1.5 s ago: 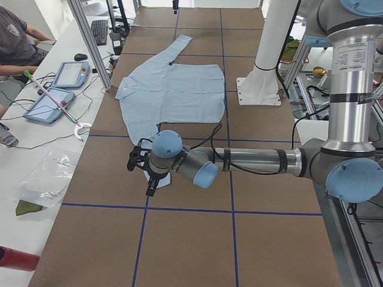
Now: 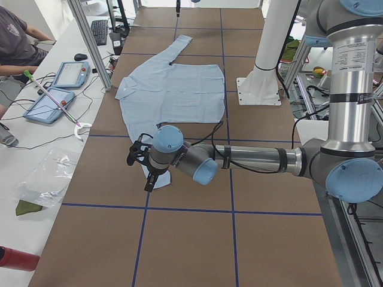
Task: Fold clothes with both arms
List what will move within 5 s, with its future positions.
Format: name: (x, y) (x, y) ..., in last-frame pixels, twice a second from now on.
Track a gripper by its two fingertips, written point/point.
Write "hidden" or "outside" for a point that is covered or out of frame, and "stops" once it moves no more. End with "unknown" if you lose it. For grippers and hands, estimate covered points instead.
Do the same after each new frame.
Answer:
robot's right gripper: (179, 18)/(179, 13) (180, 23)/(181, 19) (180, 25)/(181, 20) (180, 27)/(181, 23) (178, 31)/(180, 26) (178, 33)/(180, 29) (180, 35)/(182, 31) (181, 36)/(183, 32) (182, 36)/(183, 34) (181, 36)/(181, 36) (177, 35)/(177, 35)

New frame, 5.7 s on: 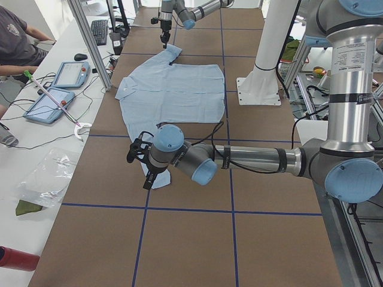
robot's left gripper: (147, 184)/(156, 165) (148, 185)/(156, 165) (147, 183)/(155, 164) (146, 182)/(155, 163) (146, 182)/(156, 163) (147, 178)/(156, 160) (145, 173)/(150, 155) (138, 183)/(141, 165) (144, 185)/(148, 170) (152, 191)/(155, 179) (154, 192)/(156, 181)
robot's right gripper: (164, 50)/(164, 50) (154, 57)/(154, 57) (147, 73)/(147, 73) (147, 83)/(147, 83) (145, 87)/(145, 87) (143, 89)/(145, 88) (141, 86)/(150, 84) (148, 72)/(156, 71) (158, 58)/(164, 56) (159, 56)/(166, 54) (159, 55)/(166, 53)

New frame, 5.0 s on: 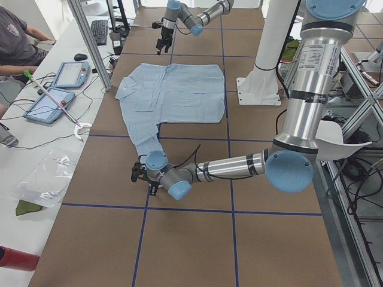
light blue shirt: (166, 103) (166, 103) (166, 103) (167, 102) (168, 100) (169, 98) (170, 96) stops
robot's left gripper: (154, 192)/(157, 181) (154, 190)/(156, 181) (155, 189)/(156, 185) (154, 182)/(154, 182) (146, 150)/(146, 150) (149, 105)/(149, 105) (152, 77)/(152, 77) (154, 65)/(154, 65) (156, 64)/(156, 64) (158, 61)/(158, 61) (160, 63)/(157, 53)
robot's right gripper: (159, 55)/(166, 53) (159, 55)/(166, 53) (159, 55)/(166, 53) (160, 53)/(166, 51) (163, 50)/(169, 47) (167, 43)/(171, 40) (168, 41)/(173, 37) (169, 40)/(173, 36) (170, 39)/(174, 36) (170, 39)/(175, 36) (172, 42)/(176, 38)

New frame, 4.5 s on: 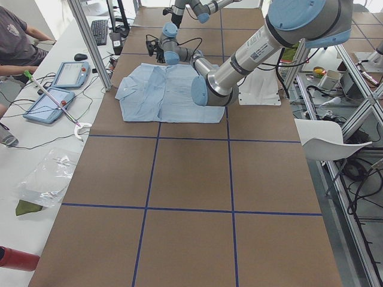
robot's left gripper: (158, 61)/(158, 60) (160, 63)/(157, 53) (170, 75)/(167, 64) (177, 87)/(175, 76) (179, 89)/(177, 78) (178, 91)/(176, 80) (178, 91)/(176, 80) (178, 91)/(176, 80) (178, 91)/(176, 80) (193, 102)/(190, 90) (213, 112)/(209, 100)
robot's right gripper: (171, 40)/(175, 36) (173, 43)/(177, 39) (186, 52)/(191, 48) (203, 62)/(209, 59) (213, 65)/(219, 62) (215, 67)/(220, 63) (215, 68)/(219, 65) (217, 67)/(217, 67) (217, 66)/(217, 66) (217, 64)/(217, 64) (218, 63)/(218, 63)

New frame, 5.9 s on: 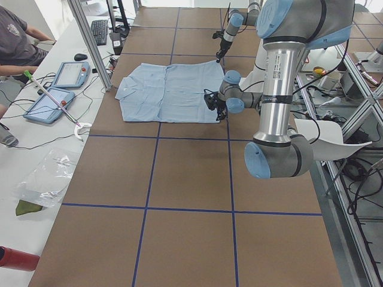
light blue shirt: (172, 93) (172, 93) (172, 93) (172, 93) (172, 93) (172, 93) (174, 92) (178, 90) (179, 89) (174, 89) (169, 90)
robot's left gripper: (217, 121)/(213, 112) (217, 124)/(213, 115) (217, 123)/(213, 116) (218, 123)/(215, 116) (218, 123)/(215, 118) (217, 118)/(217, 118) (222, 111)/(222, 111) (231, 103)/(231, 103) (229, 98)/(229, 98) (210, 91)/(210, 90) (198, 84)/(198, 84)
robot's right gripper: (218, 63)/(218, 63) (218, 63)/(218, 62) (218, 62)/(218, 62) (218, 62)/(218, 62) (218, 62)/(218, 62) (218, 62)/(218, 62) (219, 58)/(219, 58) (223, 56)/(223, 56) (221, 52)/(221, 52) (209, 47)/(209, 47) (198, 39)/(198, 39)

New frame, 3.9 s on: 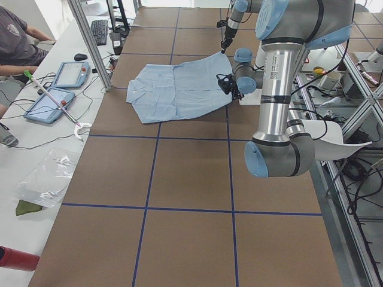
light blue shirt: (180, 89) (175, 89) (170, 90) (167, 90) (164, 92) (162, 92) (160, 93) stops
robot's left gripper: (233, 99)/(233, 99) (215, 93)/(215, 93) (201, 86)/(201, 86) (188, 84)/(188, 84) (166, 95)/(166, 95) (151, 105)/(151, 105) (144, 111)/(144, 111) (141, 115)/(141, 115) (141, 117)/(141, 117) (142, 118)/(141, 116) (141, 116)/(140, 108)
robot's right gripper: (223, 54)/(223, 54) (213, 49)/(213, 49) (201, 41)/(201, 41) (187, 38)/(187, 38) (172, 43)/(172, 43) (160, 50)/(160, 50) (154, 55)/(154, 55) (150, 57)/(150, 57) (149, 59)/(149, 59) (147, 59)/(150, 59) (151, 57)/(157, 58)

